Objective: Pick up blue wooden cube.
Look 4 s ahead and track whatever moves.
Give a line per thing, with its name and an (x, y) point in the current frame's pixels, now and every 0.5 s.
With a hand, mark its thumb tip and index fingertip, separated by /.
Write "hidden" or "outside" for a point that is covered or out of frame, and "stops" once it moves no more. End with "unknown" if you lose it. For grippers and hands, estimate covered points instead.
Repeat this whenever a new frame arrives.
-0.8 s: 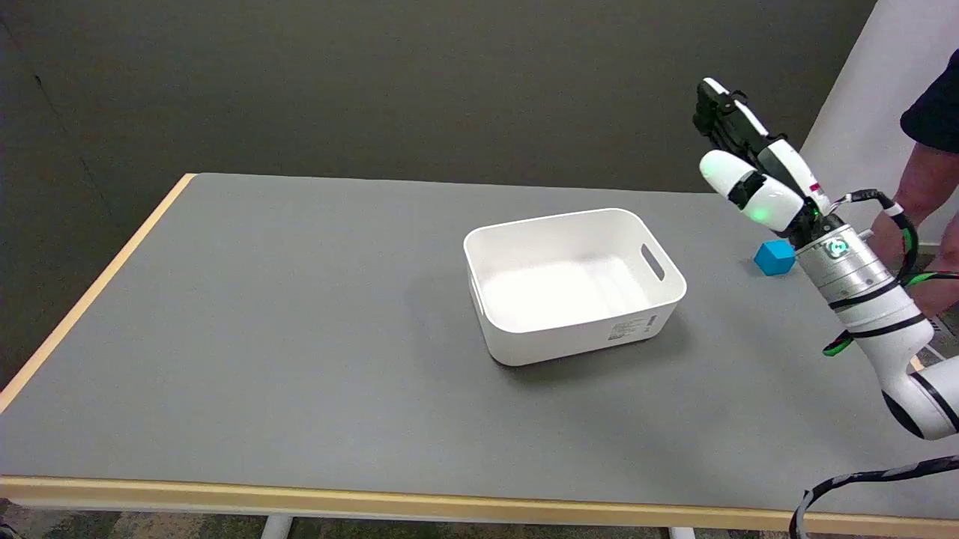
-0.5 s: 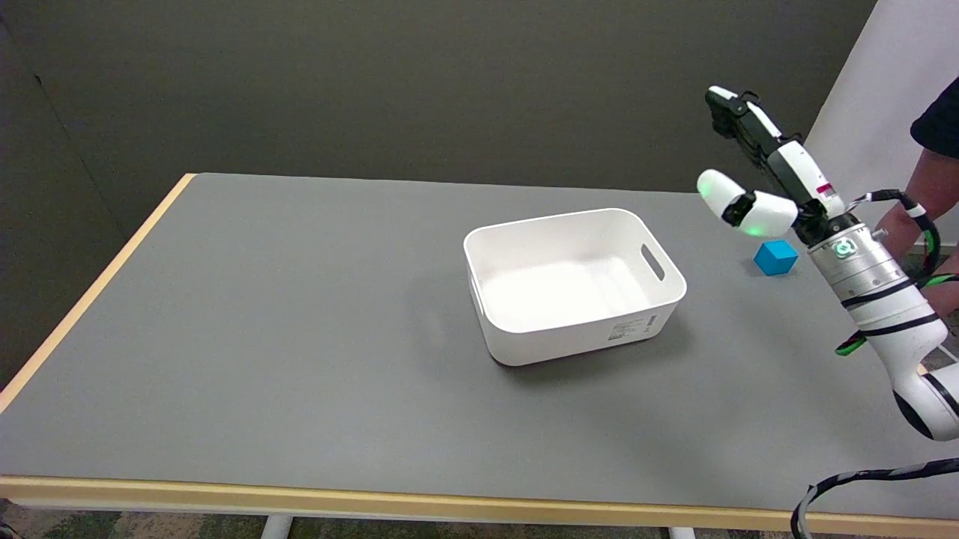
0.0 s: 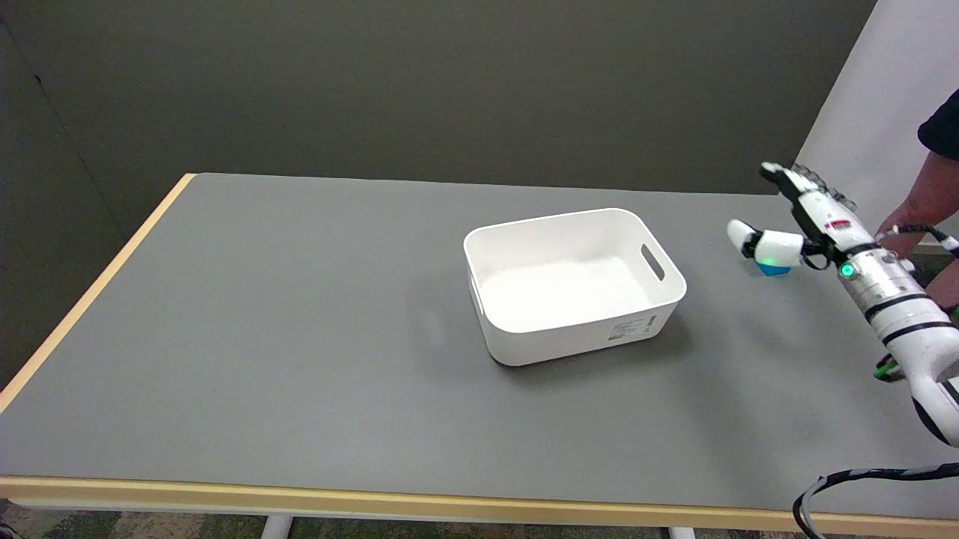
blue wooden cube: (775, 258) (775, 258) (775, 258) (775, 258) (775, 258) (780, 256) (768, 240) (753, 220) (740, 204)
white five-fingered robot hand: (733, 226)/(766, 168) (739, 234)/(783, 193) (745, 241)/(799, 219) (756, 265)/(816, 252) (751, 256)/(811, 249) (755, 263)/(807, 251) (748, 252)/(792, 235) (737, 233)/(775, 213) (728, 219)/(761, 196)

